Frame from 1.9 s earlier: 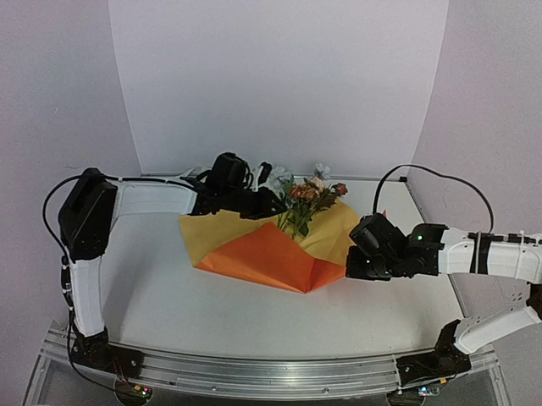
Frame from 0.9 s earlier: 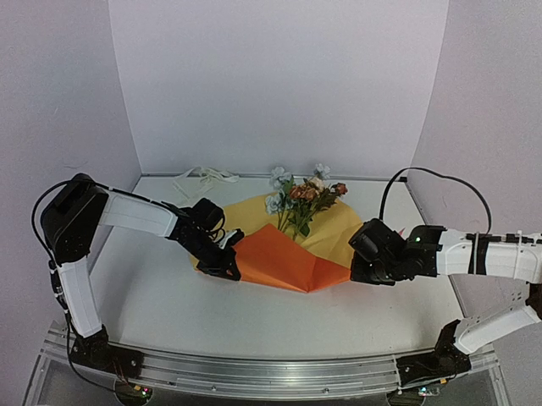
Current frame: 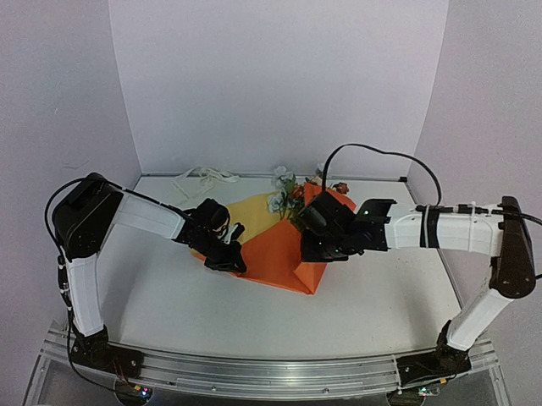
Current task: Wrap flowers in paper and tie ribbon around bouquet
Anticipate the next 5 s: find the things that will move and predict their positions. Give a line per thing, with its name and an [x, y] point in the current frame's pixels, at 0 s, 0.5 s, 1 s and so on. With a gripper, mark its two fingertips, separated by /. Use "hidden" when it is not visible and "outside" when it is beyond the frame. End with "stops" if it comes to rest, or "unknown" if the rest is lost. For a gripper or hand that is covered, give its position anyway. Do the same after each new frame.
orange and yellow wrapping paper: [274, 238] [271, 239] [273, 240] [273, 238] [279, 241] [293, 247] [294, 247] [279, 238] [287, 245] stops
left gripper: [246, 270]/[243, 272] [247, 270]/[244, 273] [247, 270]/[244, 273] [247, 270]/[244, 273] [247, 270]/[244, 273] [248, 271]/[245, 273] [248, 271]/[245, 273] [248, 271]/[245, 273] [250, 269]/[246, 272] [281, 257]/[278, 261] [309, 276]/[305, 280]
right gripper: [302, 260]/[303, 255] [281, 267]/[281, 264] [290, 275]/[296, 276] [303, 296]/[312, 293] [317, 298]/[321, 295] [328, 299]/[330, 296] [335, 297]/[337, 293] [313, 280]/[317, 277] [329, 298]/[333, 294] [333, 298]/[336, 294] [335, 297]/[338, 294]

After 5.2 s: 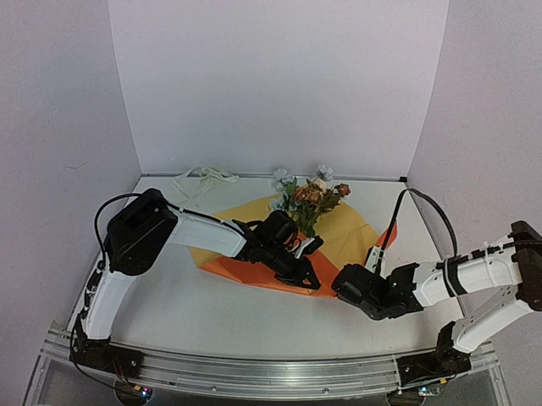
orange and yellow wrapping paper: [287, 246] [286, 246] [284, 245] [280, 243] [274, 243] stops
left gripper: [321, 286]/[318, 290] [322, 287]/[319, 291] [313, 282]/[310, 285] [276, 260]/[273, 263] [268, 266]/[265, 269] [274, 272]/[270, 276] [255, 266]/[249, 271] [227, 257]/[219, 264] [222, 268]/[213, 278] [221, 270]/[212, 282] [219, 271]/[215, 278]
right gripper: [336, 297]/[339, 293] [334, 295]/[337, 292] [331, 293]/[333, 289] [323, 290]/[326, 287] [306, 289]/[309, 286] [294, 298]/[297, 294] [292, 299]/[294, 295] [291, 296]/[293, 292] [287, 296]/[288, 292] [279, 292]/[280, 287] [276, 296]/[279, 289]

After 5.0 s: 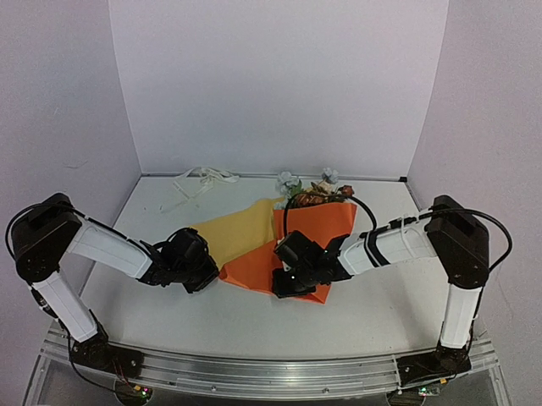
left gripper: [219, 271]/[215, 277] [218, 271]/[215, 277] [219, 269]/[215, 274] [220, 263]/[217, 269] [221, 261]/[217, 268] [220, 265]/[215, 272] [218, 268]/[214, 275] [216, 265]/[213, 271] [230, 247]/[226, 257] [231, 245]/[227, 253] [231, 244]/[226, 251]
right gripper: [276, 296]/[279, 289] [298, 264]/[303, 268] [296, 264]/[302, 268] [283, 282]/[287, 281] [279, 289]/[283, 289] [279, 290]/[283, 289] [279, 290]/[283, 289] [278, 289]/[282, 288] [272, 291]/[280, 288] [261, 292]/[272, 288] [255, 292]/[267, 288]

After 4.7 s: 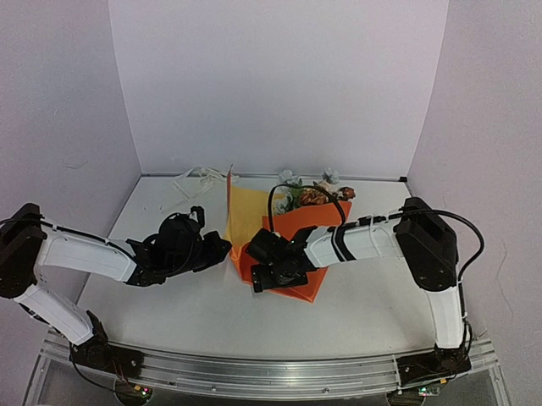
orange and yellow wrapping paper: [283, 241] [281, 239] [289, 242] [296, 242] [302, 242] [305, 244] [307, 244] [307, 244] [304, 244] [299, 243] [299, 243]
left gripper: [232, 244]/[228, 251] [229, 244]/[225, 251] [235, 241]/[232, 247] [258, 238]/[256, 242] [284, 253]/[282, 258] [297, 270]/[294, 275] [302, 270]/[299, 275] [303, 271]/[300, 277] [307, 272]/[303, 277] [279, 253]/[276, 257] [269, 269]/[266, 273]
right gripper: [256, 292]/[268, 288] [254, 293]/[266, 289] [263, 281]/[274, 278] [295, 273]/[299, 280] [300, 275]/[306, 283] [316, 263]/[328, 276] [317, 252]/[333, 267] [314, 251]/[330, 266] [315, 250]/[331, 262] [307, 238]/[314, 244] [309, 239]/[313, 245]

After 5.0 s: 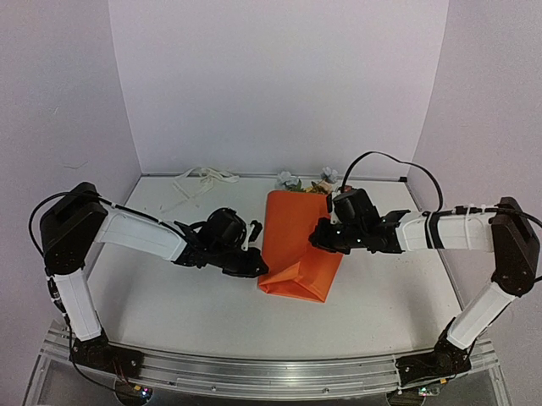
orange and yellow wrapping paper: [299, 243] [300, 243] [302, 243] [303, 243] [302, 241] [294, 241] [285, 243] stops
left gripper: [269, 269]/[266, 273] [266, 268]/[263, 272] [273, 263]/[270, 266] [258, 263]/[255, 267] [253, 261]/[247, 267] [249, 265]/[245, 271] [243, 270]/[239, 275] [238, 273]/[234, 277] [231, 271]/[228, 275] stops
right gripper: [309, 239]/[313, 245] [307, 240]/[312, 245] [287, 255]/[297, 265] [284, 271]/[293, 285] [273, 279]/[279, 294] [252, 273]/[257, 287] [250, 276]/[255, 290] [247, 280]/[253, 293] [247, 282]/[253, 297] [249, 278]/[254, 291] [252, 287]/[257, 300]

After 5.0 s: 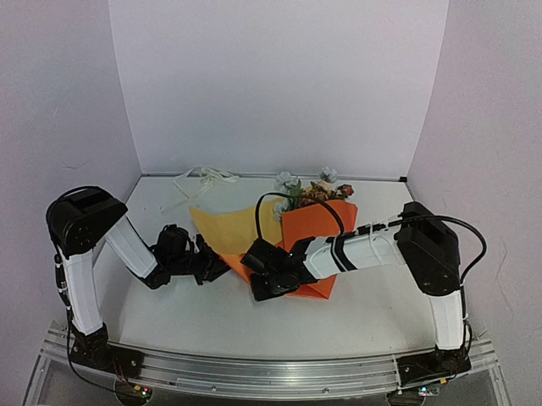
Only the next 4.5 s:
orange and yellow wrapping paper: [281, 243] [284, 244] [294, 244] [303, 245] [306, 246] [307, 245] [309, 246] [314, 248] stops
left gripper: [231, 267]/[228, 271] [233, 262]/[229, 266] [248, 240]/[249, 250] [280, 252]/[274, 258] [290, 257]/[283, 263] [291, 257]/[284, 263] [294, 259]/[288, 264] [301, 262]/[295, 267] [305, 282]/[300, 286] [306, 287]/[301, 291]
right gripper: [252, 287]/[257, 300] [252, 284]/[257, 298] [306, 262]/[308, 271] [322, 270]/[325, 278] [318, 260]/[328, 270] [314, 262]/[328, 271] [317, 268]/[327, 275] [323, 280]/[330, 284] [325, 282]/[331, 287] [325, 274]/[330, 280]

